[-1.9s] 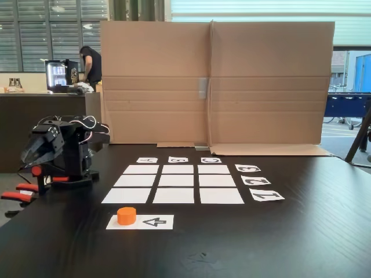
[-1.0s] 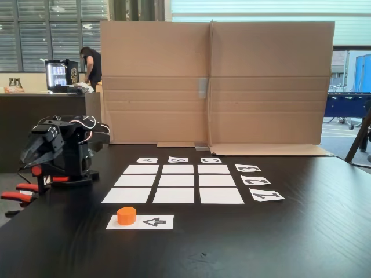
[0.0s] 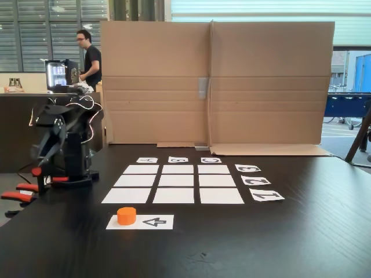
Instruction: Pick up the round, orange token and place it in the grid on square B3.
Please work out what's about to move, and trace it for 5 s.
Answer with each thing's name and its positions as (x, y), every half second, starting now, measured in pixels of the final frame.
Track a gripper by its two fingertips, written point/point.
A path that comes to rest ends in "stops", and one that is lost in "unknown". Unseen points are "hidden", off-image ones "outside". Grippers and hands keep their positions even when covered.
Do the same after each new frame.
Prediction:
gripper: (35, 168)/(35, 166) (70, 165)/(69, 161) (86, 171)/(87, 175) (105, 180)/(111, 188) (115, 184)/(129, 195) (117, 193)/(136, 206) (118, 202)/(144, 216) (119, 208)/(146, 224) (119, 210)/(146, 226) (118, 220)/(130, 229) (115, 223)/(120, 226)

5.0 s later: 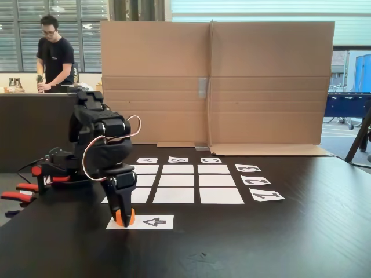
round orange token: (125, 217) (124, 195) (157, 141) (161, 146) (164, 150) (168, 155) (172, 160) (176, 164) stops
gripper: (115, 223)/(120, 226) (117, 202)/(122, 204) (152, 151)/(160, 147) (171, 118)/(177, 114) (161, 144)/(168, 142) (163, 161)/(170, 160) (167, 168)/(174, 167) (169, 170)/(176, 169) (171, 168)/(190, 164) (171, 150)/(193, 134) (139, 128)/(149, 91)

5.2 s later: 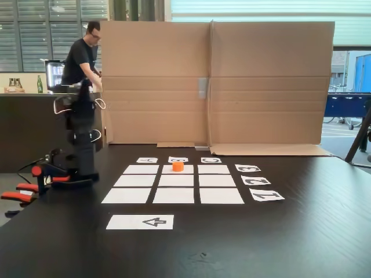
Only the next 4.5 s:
gripper: (93, 133)/(95, 94) (27, 171)/(27, 170) stops

